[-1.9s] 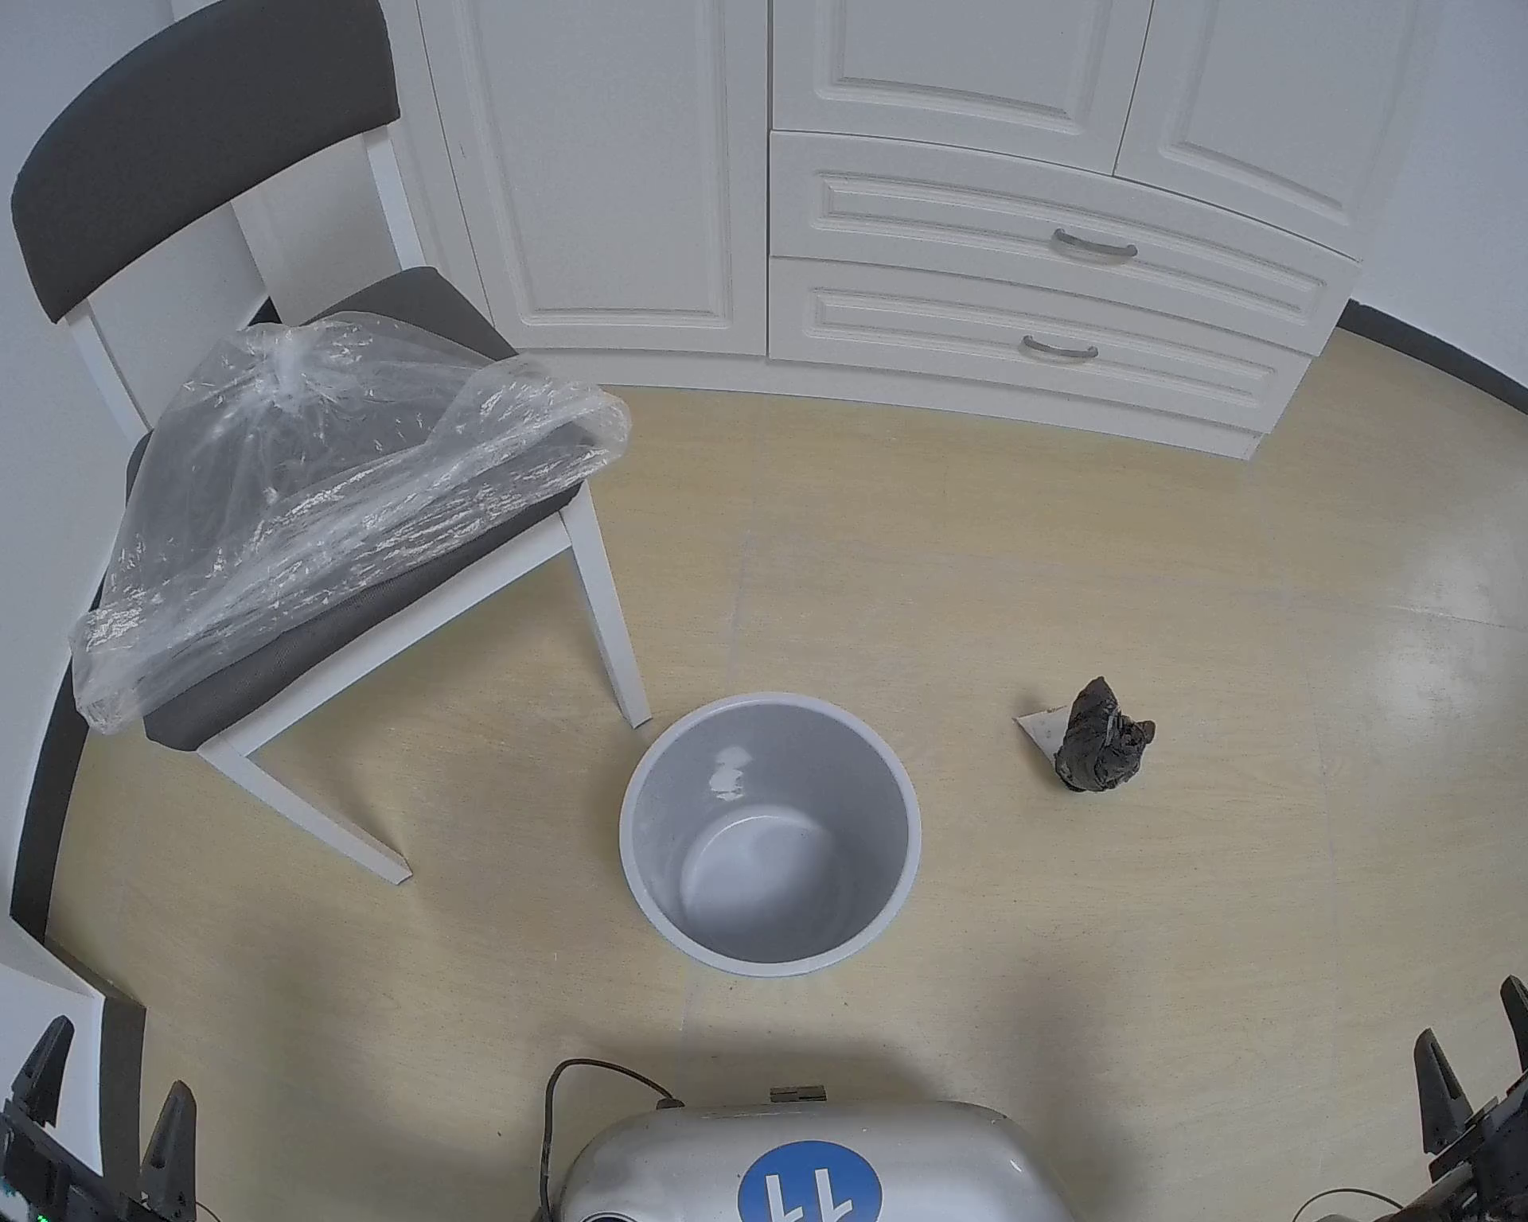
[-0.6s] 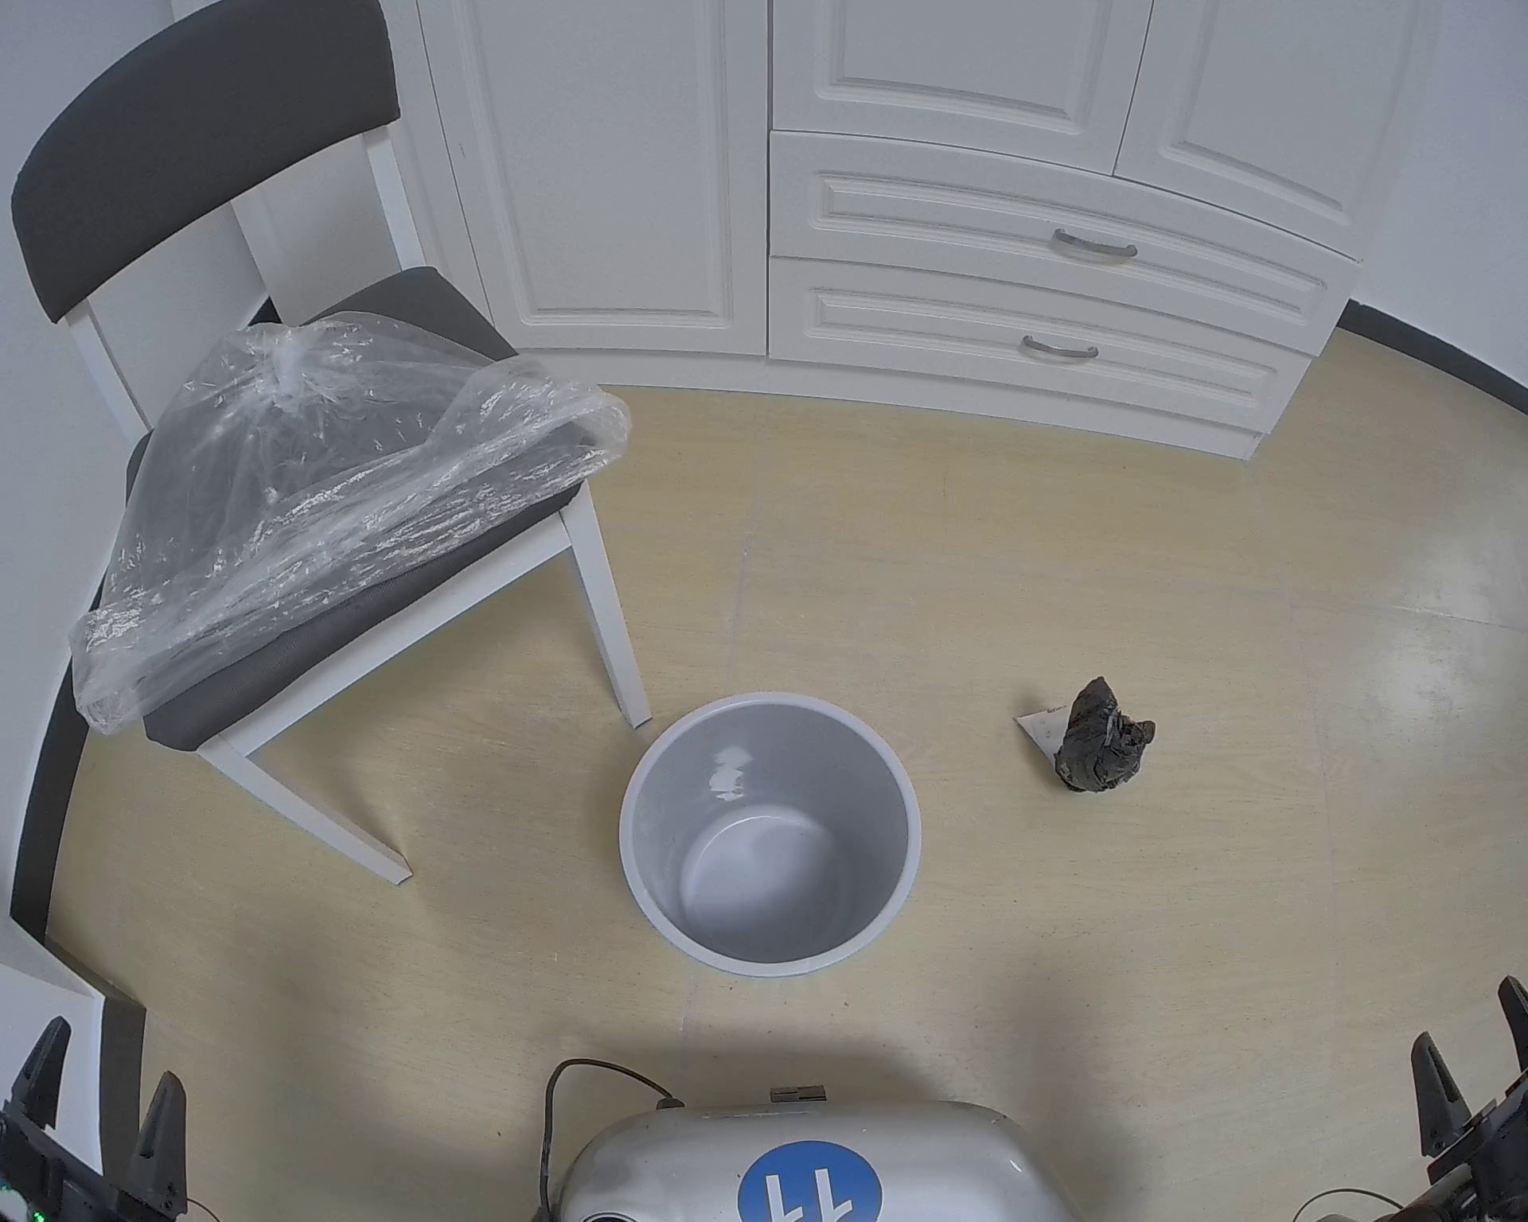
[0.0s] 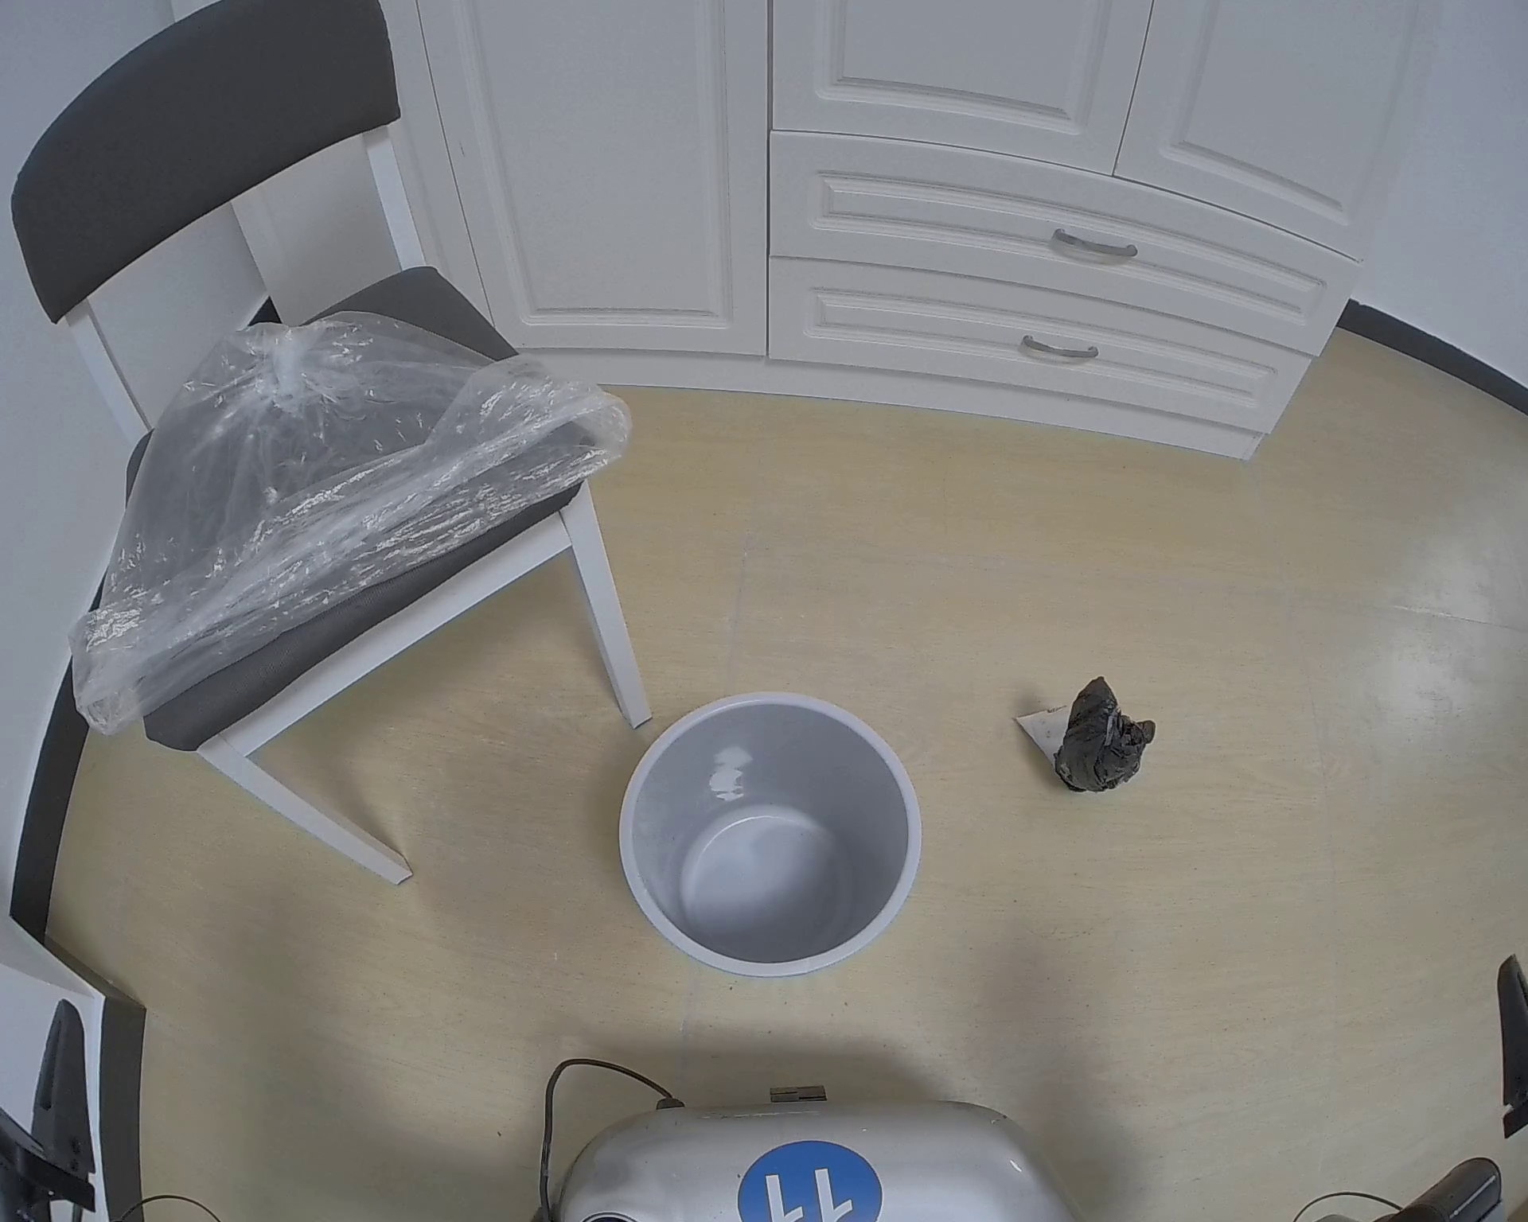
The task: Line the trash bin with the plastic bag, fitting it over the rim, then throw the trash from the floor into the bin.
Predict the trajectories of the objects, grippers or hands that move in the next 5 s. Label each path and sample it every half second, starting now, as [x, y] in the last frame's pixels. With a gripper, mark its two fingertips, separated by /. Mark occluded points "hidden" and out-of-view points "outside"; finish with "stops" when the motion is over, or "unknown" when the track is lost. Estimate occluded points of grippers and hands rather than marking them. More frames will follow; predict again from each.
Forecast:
clear plastic bag: [322, 489] [322, 489] [322, 489] [322, 489] [322, 489] [322, 489] [325, 485] [341, 464] [358, 442] stops
robot's left gripper: outside/[69, 1002] outside/[59, 895] outside/[97, 874] [32, 697]/[135, 741] [19, 703]/[113, 740] [5, 688]/[97, 718] [10, 674]/[101, 703] [31, 618]/[125, 645] [109, 520]/[209, 562] [110, 518]/[210, 567] [93, 520]/[195, 574]
robot's right gripper: [1509, 962]/outside outside outside [1475, 516]/outside [1441, 545]/[1521, 589] [1436, 552]/[1517, 594] stops

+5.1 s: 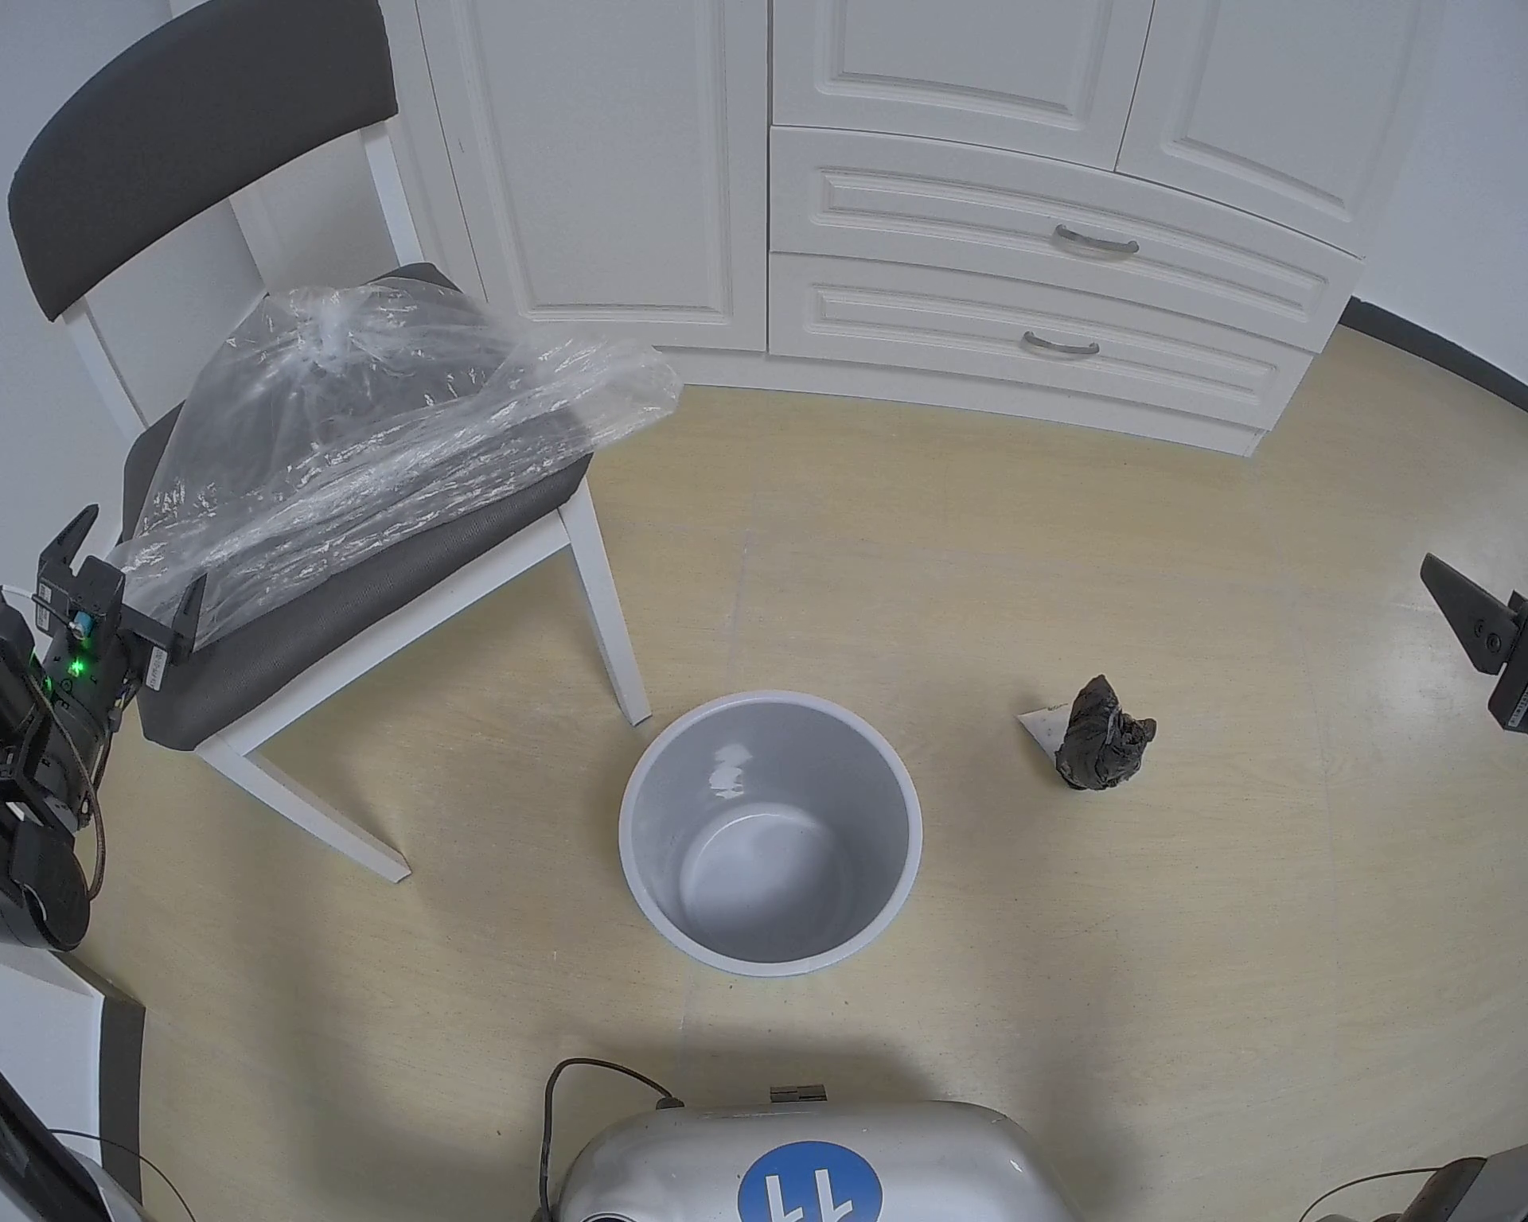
clear plastic bag: [365, 437] [351, 453] [377, 446] [435, 446] [485, 439] [508, 475] [529, 536] [556, 618] [524, 633] [477, 631] [424, 631]
robot's left gripper: [91, 519]/[193, 572] [134, 565]/[140, 568] [196, 537]/[203, 539] [361, 388]/[370, 389] [382, 305]/[393, 304] [416, 361]/[427, 361] [428, 341]/[440, 341] [393, 336]/[404, 337] [315, 269]/[323, 267] [257, 236]/[262, 232] [123, 183]/[118, 177]
robot's right gripper: [1432, 564]/[1514, 600] [1429, 565]/[1511, 601] [1351, 453]/[1450, 505] [1127, 610]/[1268, 627] [948, 775]/[1109, 756] [865, 757]/[1007, 777] [834, 735]/[968, 767] [841, 705]/[970, 742] [849, 715]/[971, 753] [798, 779]/[908, 815] [804, 793]/[902, 822]

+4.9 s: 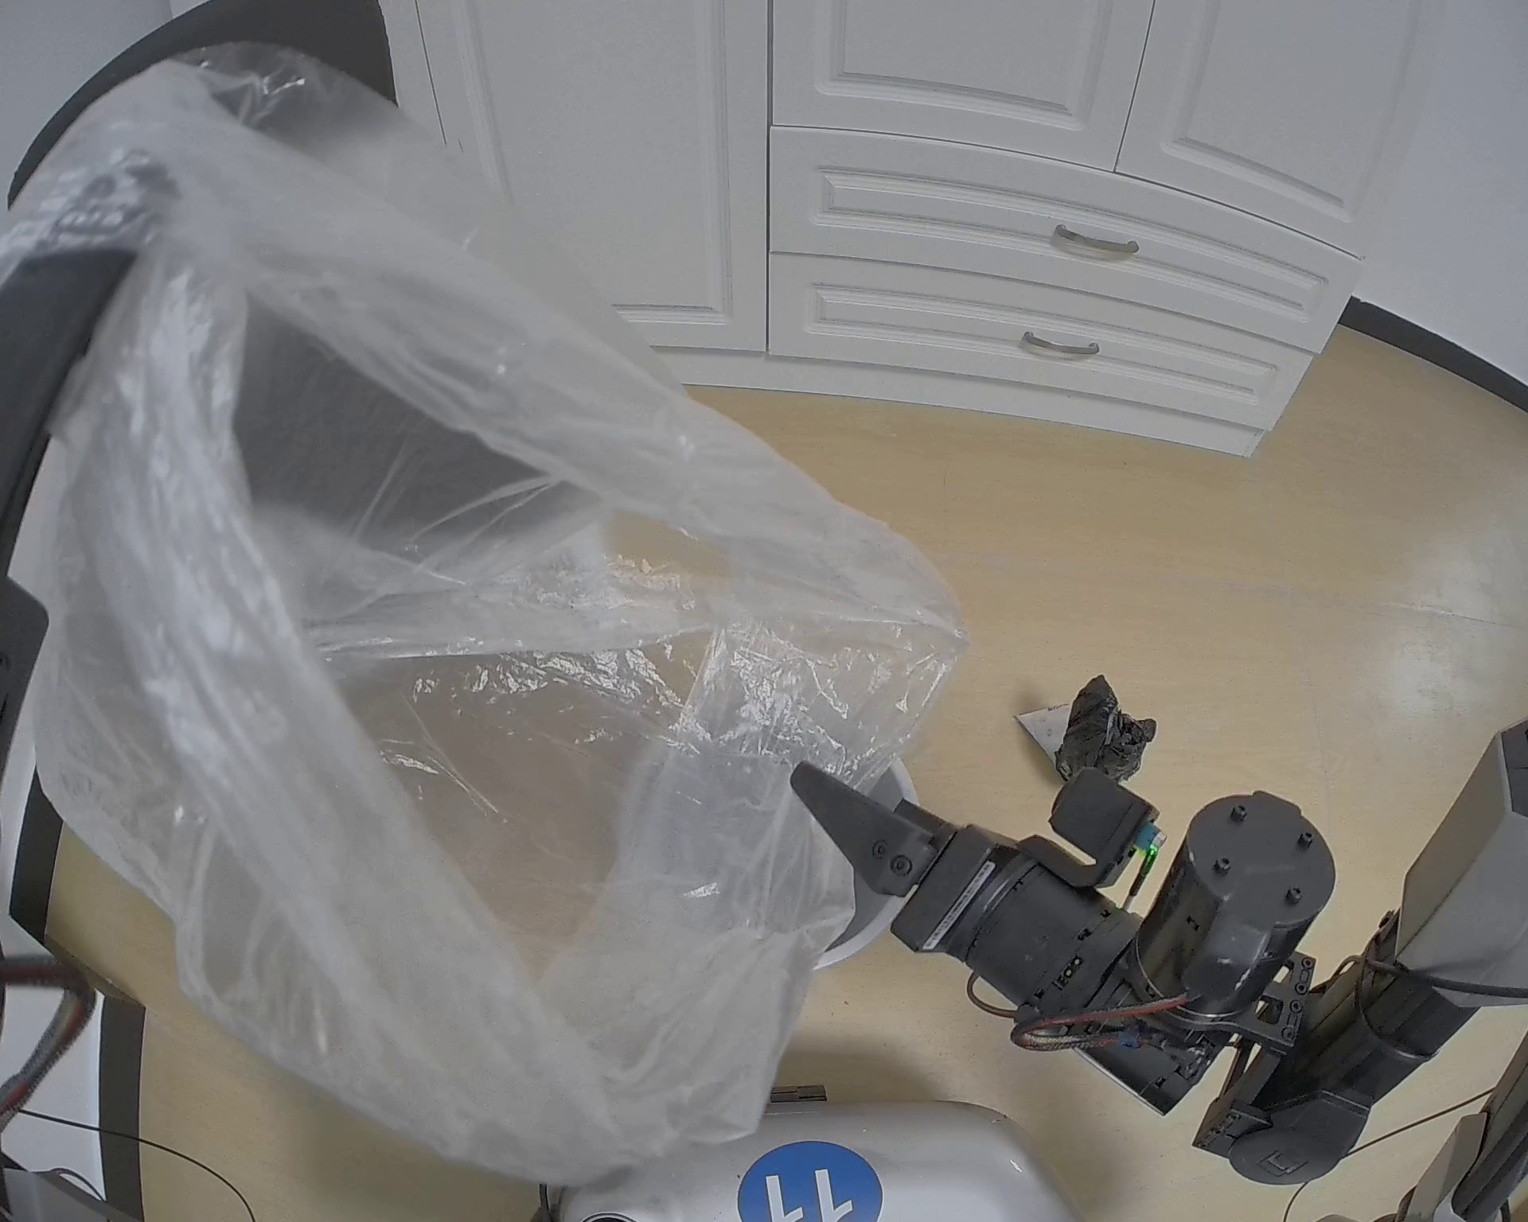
clear plastic bag: [430, 628] [400, 642] [400, 675] [407, 698] [402, 705] [389, 699] [387, 686] [392, 689] [428, 713] [575, 769] [723, 824]
robot's left gripper: [156, 192]/[153, 186] [67, 174]/[57, 168] [69, 201]/[56, 197] [52, 194]/[39, 189] [61, 197]/[48, 192] [57, 201]/[44, 197] [54, 195]/[41, 191] [53, 196]/[39, 192] [53, 199]/[39, 195] [244, 413]/[243, 422] [437, 564]/[448, 575]
robot's right gripper: [805, 773]/[902, 807] [808, 791]/[909, 818] [804, 787]/[907, 811] [803, 797]/[907, 818] [826, 879]/[929, 871] [812, 879]/[917, 870] [774, 857]/[885, 854] [763, 813]/[875, 822] [805, 811]/[836, 814] [891, 773]/[898, 772] [1015, 731]/[1022, 729]

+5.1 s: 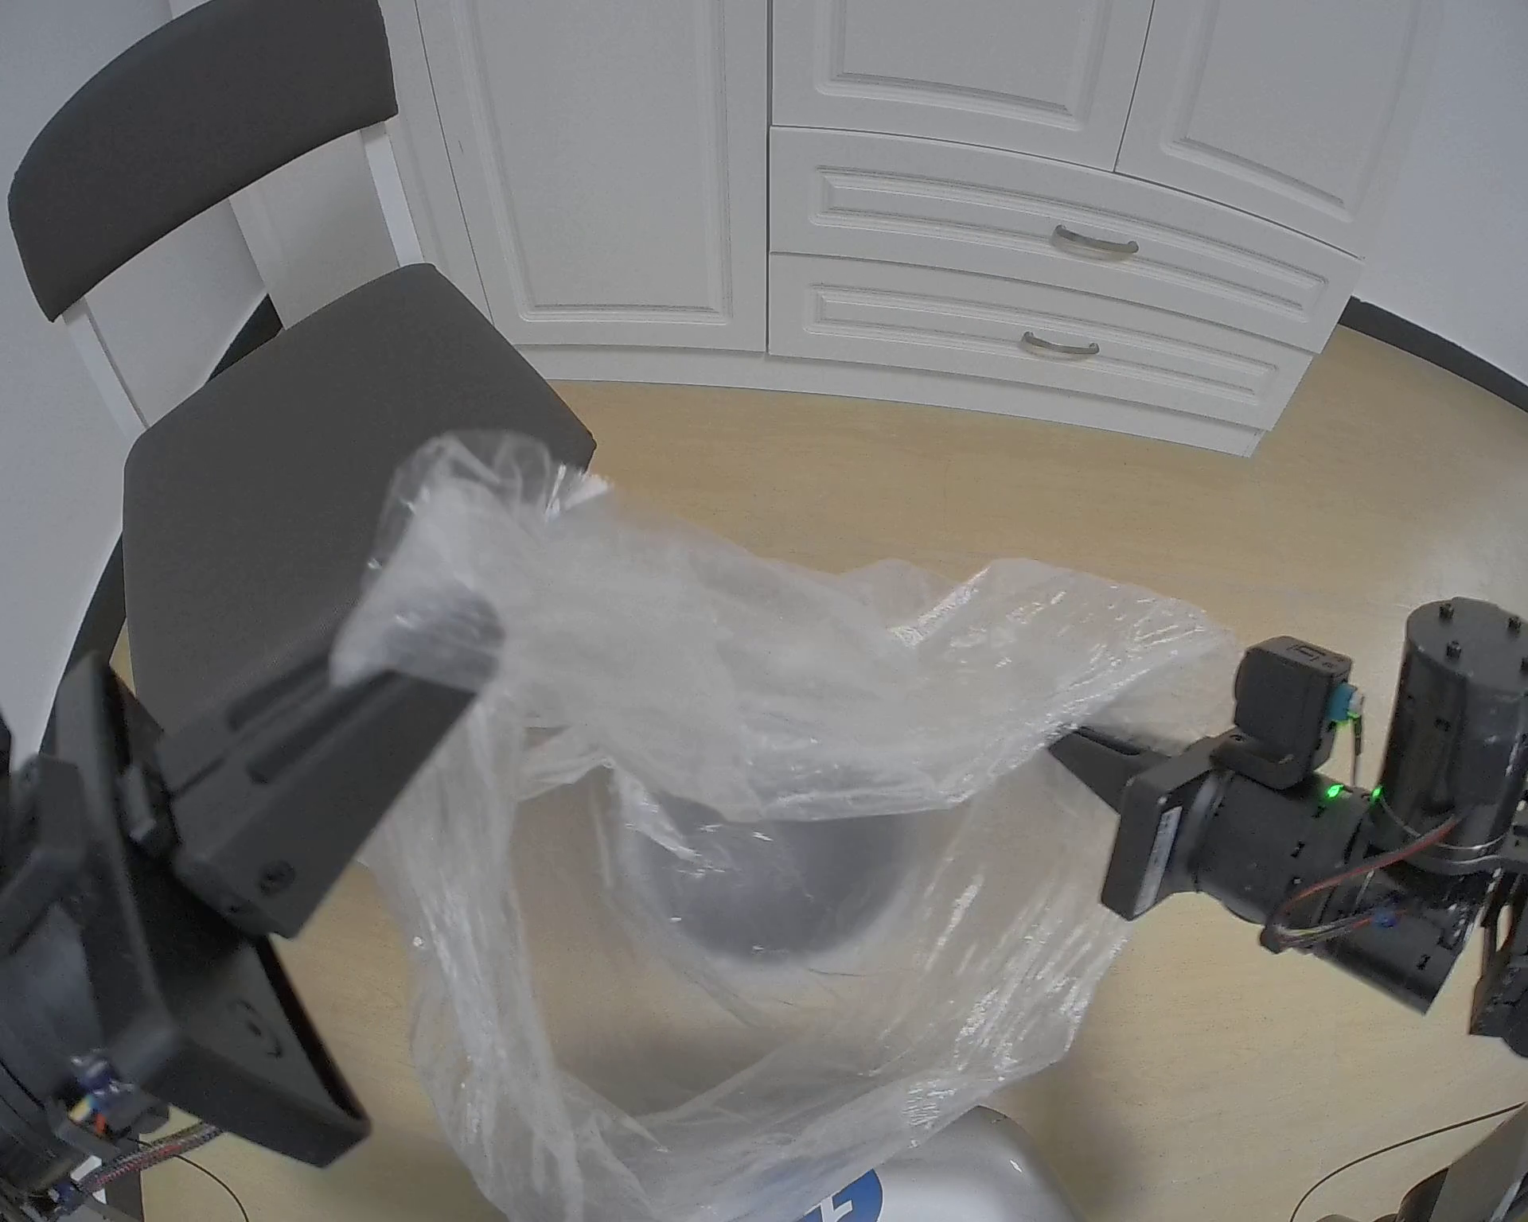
clear plastic bag: [752, 835] [859, 871] [870, 881] [836, 870] [816, 857] [810, 854] [801, 838] [834, 822] [892, 847] [880, 858] [831, 834]
robot's left gripper: [477, 619]/[490, 630] [514, 814]/[525, 823] [412, 785]/[421, 791] [340, 727]/[349, 733] [293, 706]/[302, 711] [268, 697]/[276, 703] [283, 687]/[292, 692] [451, 684]/[461, 690] [636, 684]/[647, 690] [685, 719]/[696, 724] [660, 667]/[671, 670]
robot's right gripper: [1053, 732]/[1060, 729] [1250, 722]/[1257, 717] [1285, 775]/[1291, 769] [1280, 836]/[1286, 829] [1281, 873]/[1287, 865] [1293, 870]/[1299, 863] [1296, 830]/[1302, 823] [1217, 773]/[1224, 766] [1154, 788]/[1162, 781] [1030, 736]/[1038, 734] [946, 784]/[954, 787]

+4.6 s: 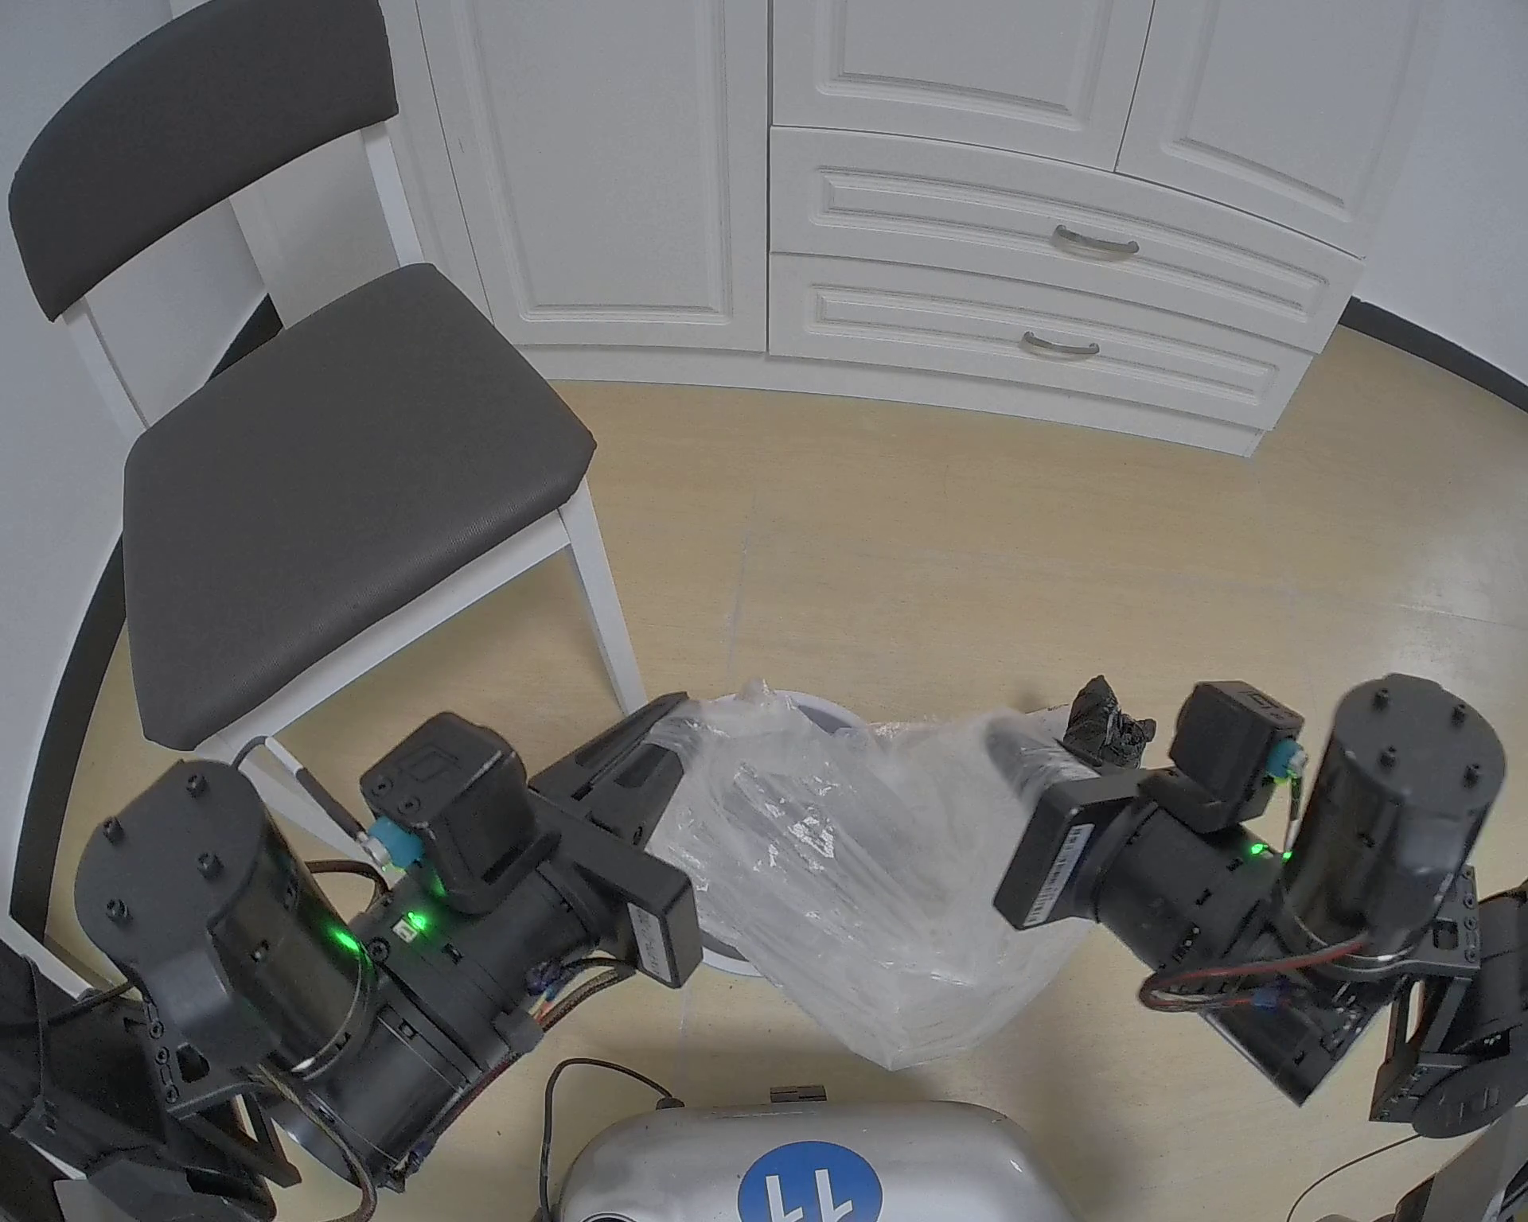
clear plastic bag: [874, 859] [821, 827] [781, 804] [807, 827] [821, 853] [807, 835] [794, 807] [824, 845] [826, 887] [838, 912] [852, 925]
robot's left gripper: [680, 710]/[691, 715] [654, 653]/[665, 655] [618, 604]/[627, 604] [651, 651]/[660, 652] [672, 701]/[679, 701] [609, 700]/[616, 699] [567, 662]/[573, 662] [624, 732]/[631, 733] [578, 796]/[584, 798] [514, 833]/[521, 835] [511, 878]/[517, 881]
robot's right gripper: [998, 731]/[1006, 731] [943, 763]/[951, 766] [928, 714]/[934, 719] [954, 731]/[959, 735] [960, 753]/[965, 756] [938, 724]/[943, 728] [967, 671]/[971, 675] [996, 744]/[1001, 746] [1077, 848]/[1083, 847] [1162, 943]/[1168, 940] [1165, 1000]/[1170, 996]

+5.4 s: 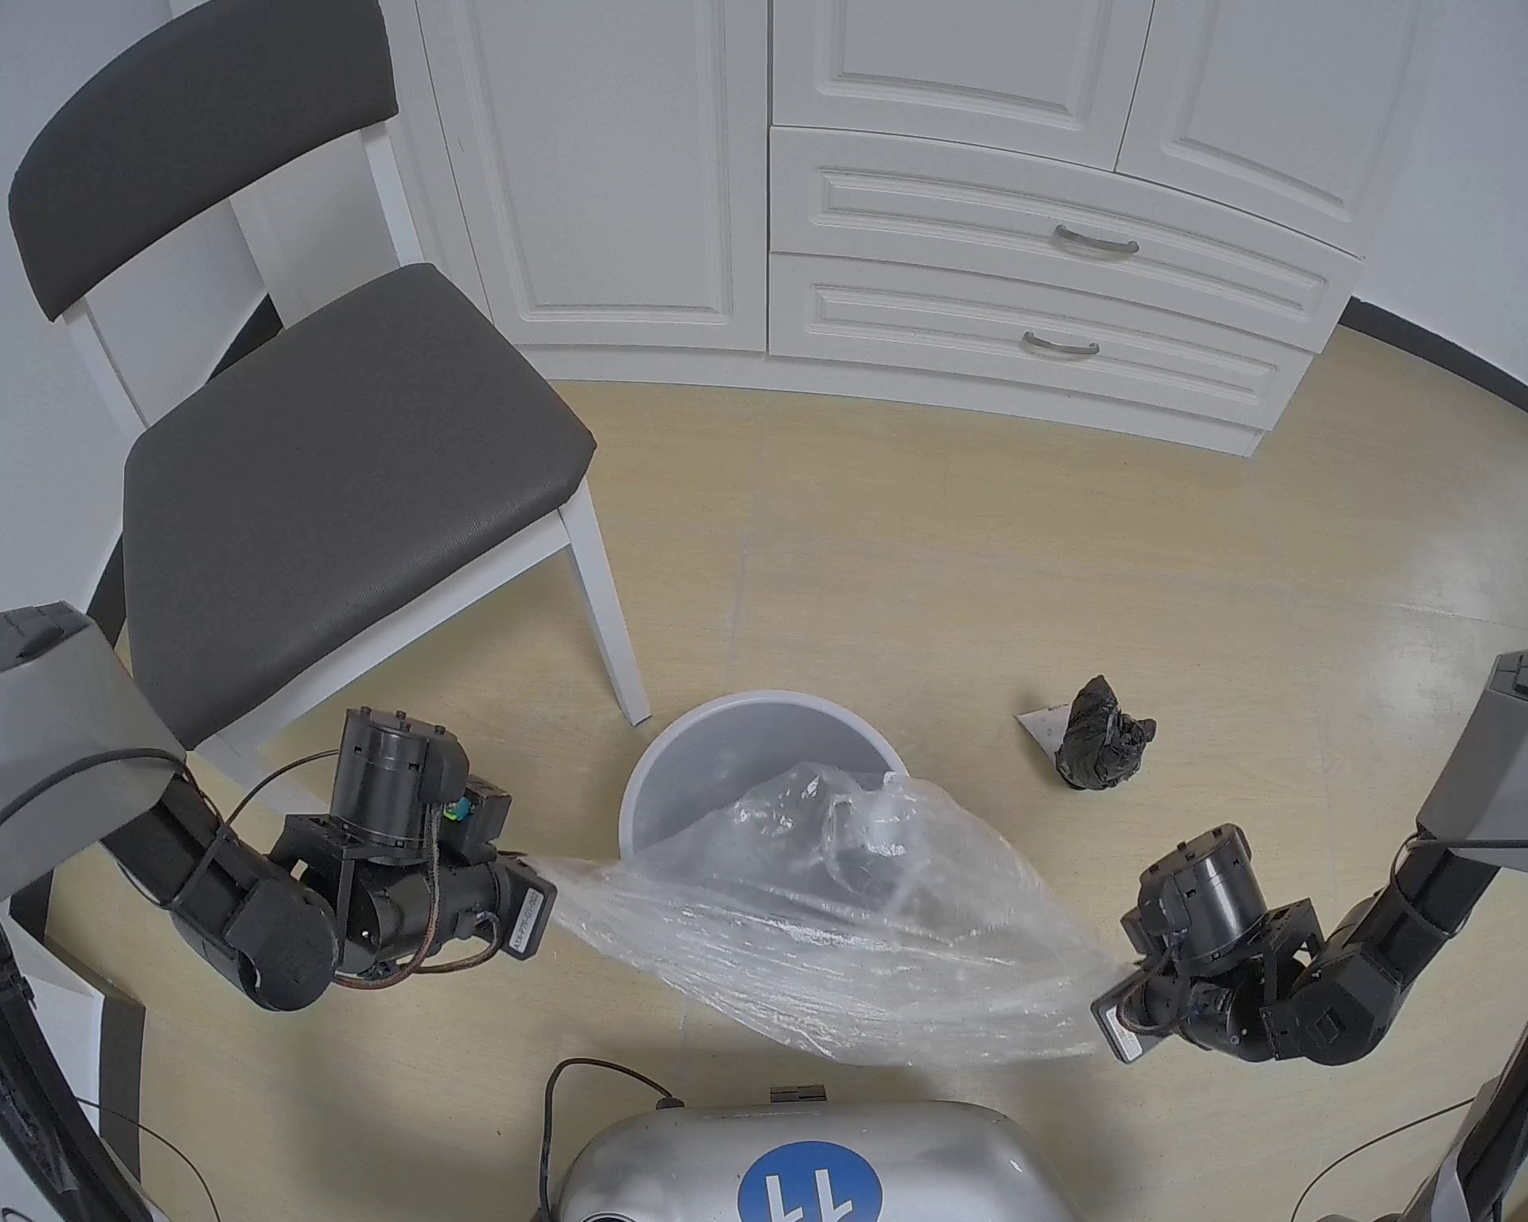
clear plastic bag: [843, 921] [862, 859] [855, 864] [840, 866] [828, 885] [831, 905] [836, 928] [822, 915] [799, 896] [785, 889] [779, 899]
robot's left gripper: [523, 865]/[529, 868] [560, 769]/[567, 770] [572, 795]/[579, 797] [573, 760]/[580, 760] [583, 803]/[589, 804] [556, 848]/[562, 851] [535, 905]/[541, 909] [535, 895]/[540, 898] [519, 825]/[525, 827] [513, 784]/[519, 786] [516, 797]/[522, 799]
robot's right gripper: [1131, 977]/[1137, 974] [1141, 844]/[1146, 843] [1118, 846]/[1123, 844] [1068, 844]/[1074, 843] [1062, 860]/[1068, 858] [1104, 923]/[1109, 920] [1121, 969]/[1126, 965] [1099, 977]/[1104, 974] [1037, 900]/[1042, 898] [1012, 870]/[1018, 868] [980, 929]/[1059, 900]

